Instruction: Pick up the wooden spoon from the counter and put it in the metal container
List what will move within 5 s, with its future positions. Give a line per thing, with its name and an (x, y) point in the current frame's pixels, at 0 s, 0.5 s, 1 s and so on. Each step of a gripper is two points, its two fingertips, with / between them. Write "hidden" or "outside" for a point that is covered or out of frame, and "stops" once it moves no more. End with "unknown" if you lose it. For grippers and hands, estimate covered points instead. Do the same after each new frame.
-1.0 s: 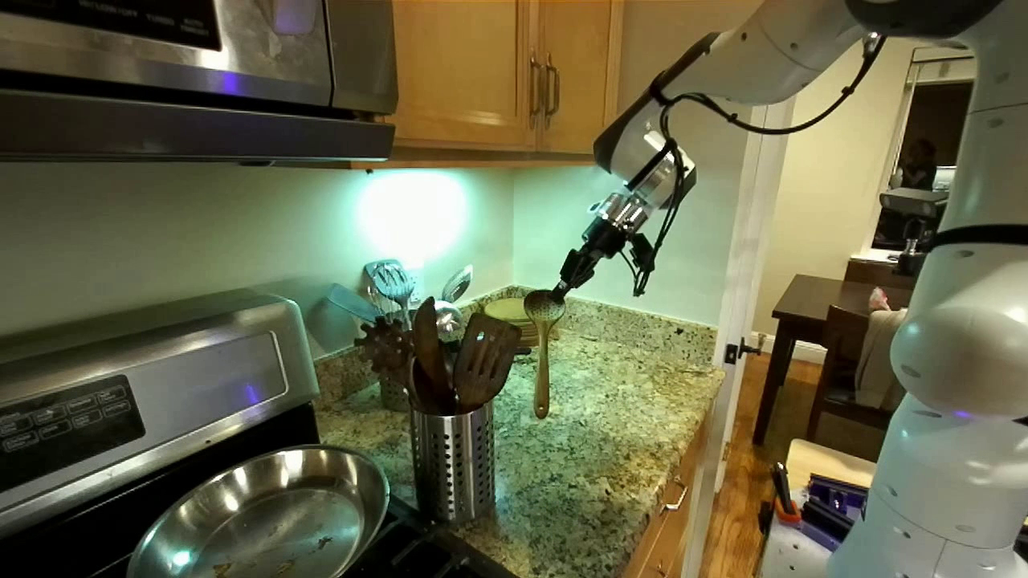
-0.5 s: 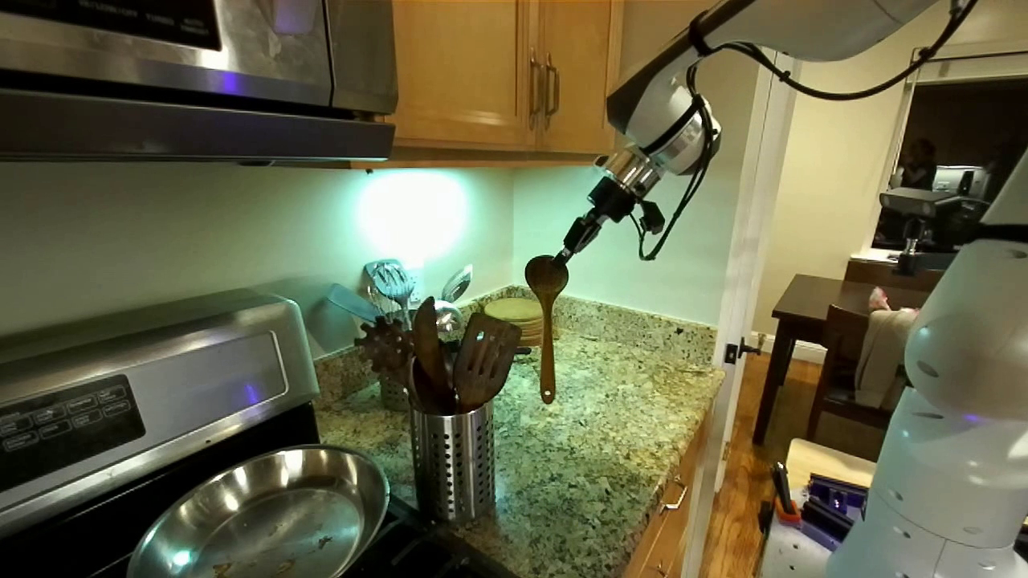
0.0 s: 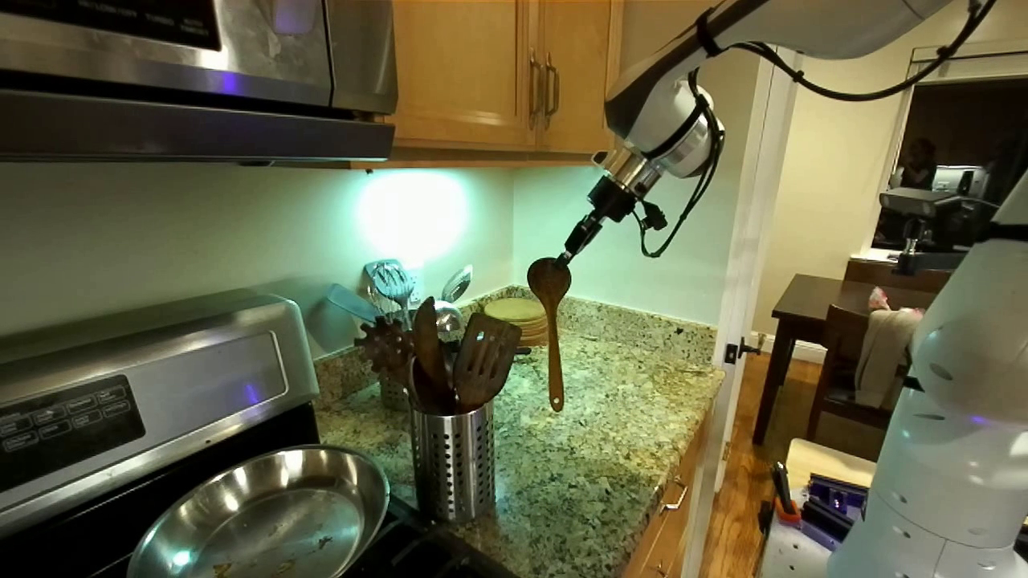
perforated wooden spoon: (553, 321) (553, 319) (550, 295) (541, 246) (516, 205) (496, 190) (479, 199) (472, 231) (468, 259) (462, 299) (455, 348)
gripper: (561, 267)/(560, 267) (561, 267)/(560, 267) (560, 242)/(559, 243) (555, 188)/(555, 189) (533, 136)/(532, 139) (516, 121)/(515, 124) (499, 121)/(499, 124) (491, 150)/(492, 153) (493, 180)/(494, 182) (479, 211)/(480, 213) (461, 255)/(462, 259)

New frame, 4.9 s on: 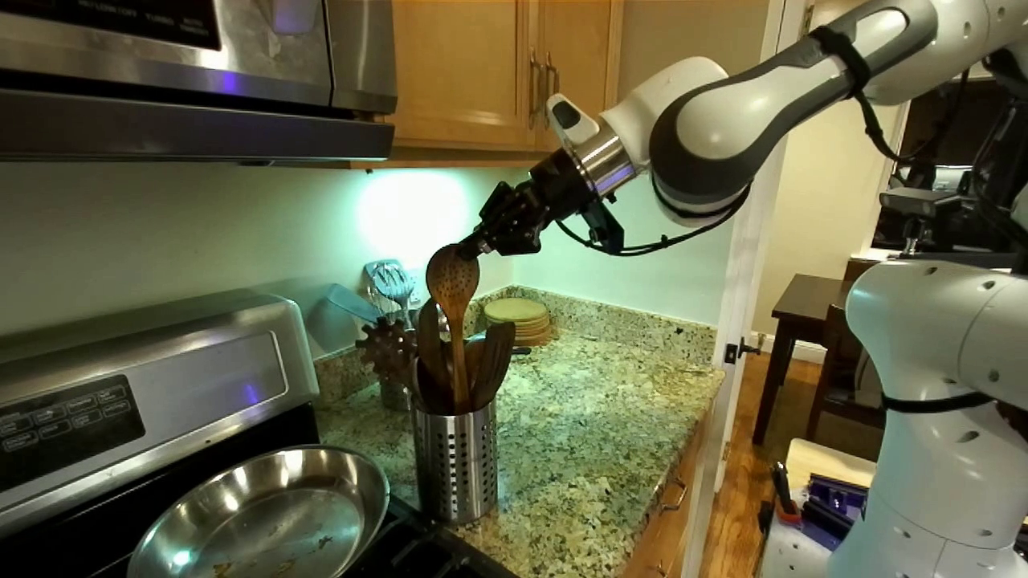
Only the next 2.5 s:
perforated wooden spoon: (456, 344) (450, 378) (451, 399) (456, 409) stops
gripper: (463, 250)/(465, 253) (451, 283)/(452, 287) (459, 310)/(460, 315) (460, 276)/(466, 302) (503, 259)/(518, 292) (558, 256)/(574, 281)

